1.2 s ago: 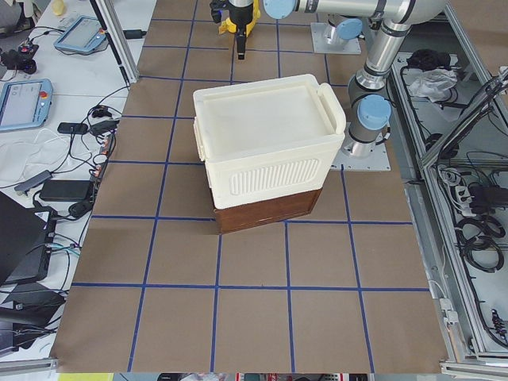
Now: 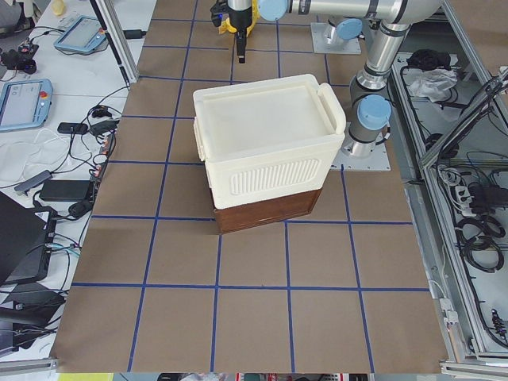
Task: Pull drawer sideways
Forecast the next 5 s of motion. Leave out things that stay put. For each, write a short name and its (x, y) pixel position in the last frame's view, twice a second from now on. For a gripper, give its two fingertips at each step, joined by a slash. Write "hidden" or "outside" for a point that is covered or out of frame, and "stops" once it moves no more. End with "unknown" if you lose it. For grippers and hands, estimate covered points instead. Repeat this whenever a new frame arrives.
black gripper: (242, 63)/(242, 61) (246, 85)/(245, 79) (249, 105)/(247, 95) (249, 121)/(246, 110) (250, 136)/(247, 125) (250, 138)/(247, 129) (250, 138)/(248, 132) (249, 138)/(248, 134) (249, 137)/(248, 134) (248, 135)/(247, 131) (248, 132)/(247, 129)

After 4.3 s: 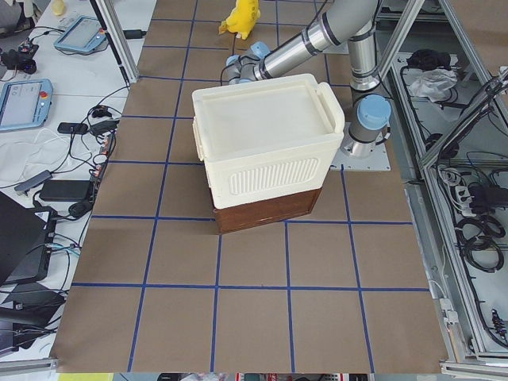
black gripper: (248, 136)/(248, 133) (248, 133)/(247, 130) (248, 130)/(247, 127) (247, 125)/(246, 122) (246, 121)/(245, 117) (246, 119)/(245, 115) (246, 119)/(245, 114) (247, 120)/(244, 112) (247, 121)/(244, 110) (247, 101)/(245, 93) (248, 81)/(247, 75)

